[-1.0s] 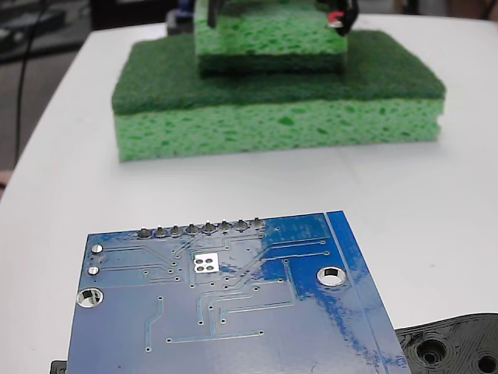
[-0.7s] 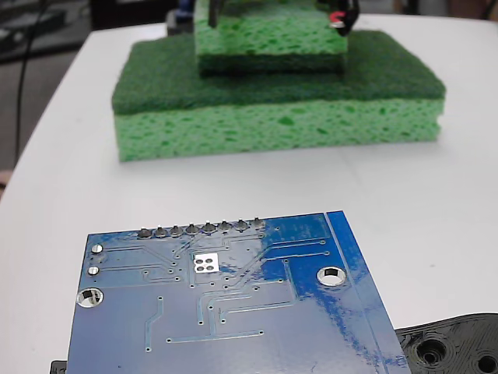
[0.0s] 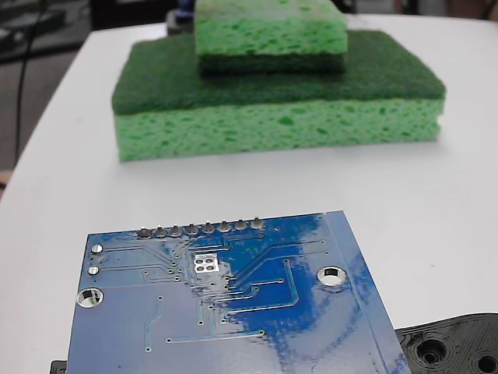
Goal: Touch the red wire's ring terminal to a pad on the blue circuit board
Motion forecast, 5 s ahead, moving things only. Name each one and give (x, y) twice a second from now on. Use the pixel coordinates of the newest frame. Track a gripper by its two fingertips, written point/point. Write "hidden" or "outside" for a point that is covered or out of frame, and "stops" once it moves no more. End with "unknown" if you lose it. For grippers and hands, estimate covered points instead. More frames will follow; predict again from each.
red wire with ring terminal: hidden hidden (188, 129) (197, 154) (207, 201) (207, 211) (205, 215) (210, 202) hidden hidden hidden
black gripper: outside outside (9, 134)/(212, 79) (10, 159)/(217, 101) (20, 198)/(223, 138) (23, 206)/(223, 148) (23, 209)/(223, 151) (25, 197)/(226, 139) outside outside outside

